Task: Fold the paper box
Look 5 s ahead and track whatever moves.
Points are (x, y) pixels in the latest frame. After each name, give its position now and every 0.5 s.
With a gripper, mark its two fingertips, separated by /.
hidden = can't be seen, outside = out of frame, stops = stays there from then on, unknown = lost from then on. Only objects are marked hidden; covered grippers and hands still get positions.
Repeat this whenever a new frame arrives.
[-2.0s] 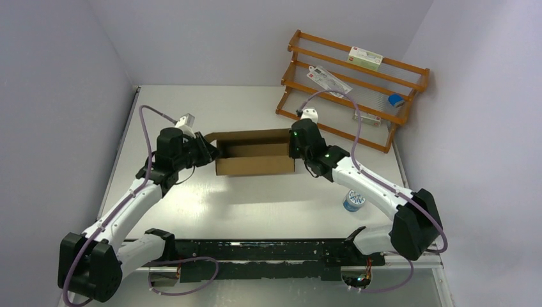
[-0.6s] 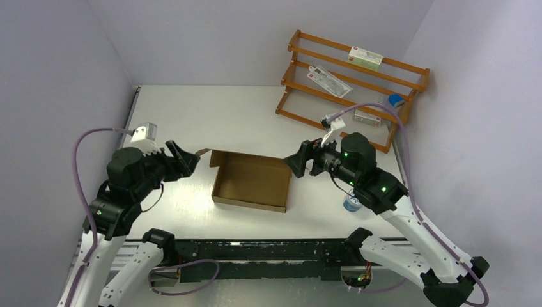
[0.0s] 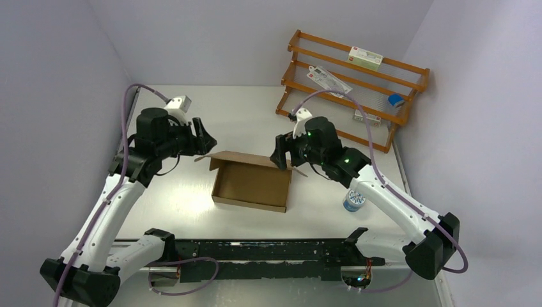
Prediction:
brown cardboard box: (252, 181) (252, 182) (254, 177) (255, 171) (256, 165) (258, 164) (257, 166) (257, 166) (257, 166) (255, 165) (252, 162)
robot's left gripper: (201, 140)/(216, 141) (208, 183)/(222, 182) (214, 185)/(225, 182) (221, 169)/(230, 167) (215, 176)/(225, 173) (220, 174)/(229, 171) (208, 165)/(222, 162) (181, 146)/(205, 147) (179, 151)/(203, 152) stops
robot's right gripper: (271, 158)/(289, 149) (279, 183)/(297, 177) (273, 185)/(289, 182) (279, 163)/(293, 161) (279, 162)/(293, 160) (280, 162)/(292, 160) (277, 165)/(294, 158) (250, 197)/(262, 178) (253, 204)/(258, 188) (255, 191)/(256, 190) (250, 180)/(250, 180)

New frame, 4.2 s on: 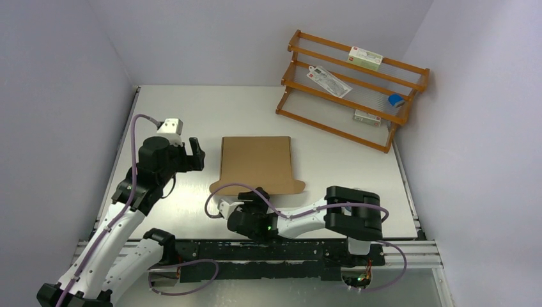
brown cardboard box: (257, 166) (253, 164) (250, 161) (247, 159) (249, 152) (246, 151) (251, 154) stops
robot's left gripper: (179, 152)/(203, 152) (179, 153)/(204, 153) (176, 152)/(201, 152) (157, 142)/(184, 138) (161, 144)/(187, 142) (177, 145)/(201, 147) (185, 142)/(208, 145) (188, 110)/(210, 120) (199, 110)/(216, 123) (203, 113)/(216, 124) (206, 120)/(213, 126)
robot's right gripper: (255, 198)/(258, 187) (254, 187)/(255, 187) (248, 170)/(248, 170) (255, 154)/(255, 154) (259, 139)/(259, 139) (248, 131)/(248, 130) (249, 132)/(254, 119) (270, 133)/(287, 117) (289, 145)/(305, 136) (293, 146)/(301, 141) (295, 145)/(297, 144)

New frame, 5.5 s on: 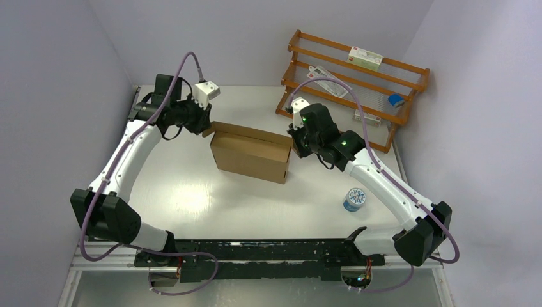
robot's left gripper: (209, 124)/(211, 126) (206, 126)/(210, 129) (208, 129)/(209, 130) (210, 136)/(210, 136) (211, 140)/(211, 140) (210, 144)/(210, 144) stops

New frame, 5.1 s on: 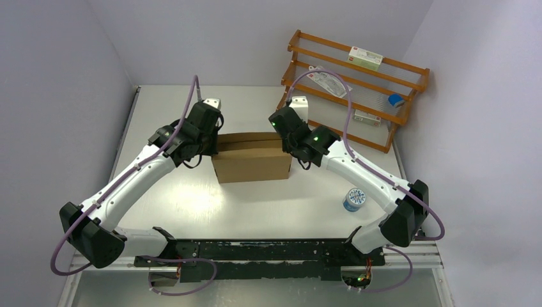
brown cardboard box: (251, 157) (250, 159) (250, 161) (250, 163) (250, 163) (254, 188) (258, 215) (258, 208) (257, 196) (255, 185) (253, 177)
robot's left gripper: (213, 146)/(213, 146) (213, 148)/(213, 148) (208, 155)/(221, 155) (204, 148)/(221, 147) (206, 140)/(212, 139) (208, 155)/(211, 155) (211, 164)/(225, 163) (212, 191)/(227, 189) (211, 186)/(226, 183) (208, 164)/(225, 162) (211, 144)/(227, 144)
robot's right gripper: (291, 142)/(291, 142) (291, 143)/(291, 143) (282, 150)/(291, 150) (277, 140)/(295, 140) (284, 129)/(296, 131) (285, 149)/(295, 150) (280, 155)/(295, 153) (281, 191)/(297, 189) (268, 171)/(280, 170) (268, 147)/(283, 146) (285, 167)/(298, 165)

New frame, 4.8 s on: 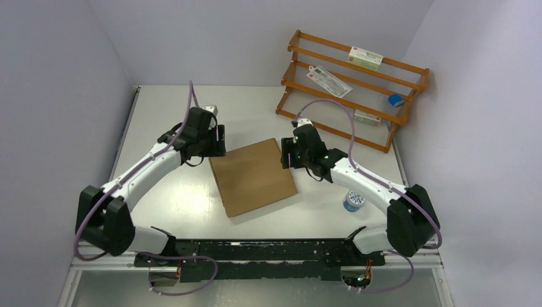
robot's left gripper: (208, 150)/(225, 150) (225, 133)/(238, 134) (228, 148)/(238, 149) (230, 150)/(239, 151) (227, 148)/(237, 150) (212, 152)/(224, 153) (209, 161)/(220, 162) stops
robot's right gripper: (282, 160)/(297, 158) (279, 188)/(289, 184) (274, 193)/(283, 190) (269, 190)/(278, 186) (270, 187)/(280, 183) (258, 198)/(268, 192) (244, 214)/(252, 208) (239, 209)/(247, 205) (250, 203)/(258, 198) (254, 205)/(263, 198) (251, 208)/(260, 200)

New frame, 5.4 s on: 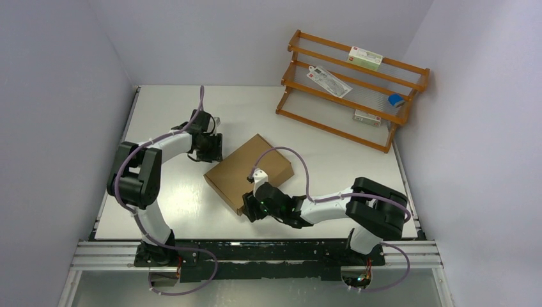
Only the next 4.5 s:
brown cardboard box: (249, 174) (248, 171) (248, 172) (248, 175) (248, 175) (248, 170) (246, 169) (243, 169) (239, 169) (238, 169)
robot's left gripper: (213, 164)/(223, 164) (210, 165)/(221, 164) (208, 170)/(219, 169) (208, 171)/(219, 171) (209, 170)/(221, 169) (203, 158)/(216, 157) (213, 142)/(224, 141) (225, 135)/(235, 134) (227, 132)/(236, 133) (229, 130)/(239, 131)
robot's right gripper: (243, 209)/(254, 202) (248, 209)/(260, 203) (259, 205)/(267, 200) (255, 212)/(259, 209) (251, 210)/(257, 207) (269, 189)/(277, 186) (290, 160)/(296, 160) (279, 154)/(285, 154) (272, 156)/(278, 155) (275, 162)/(282, 159)

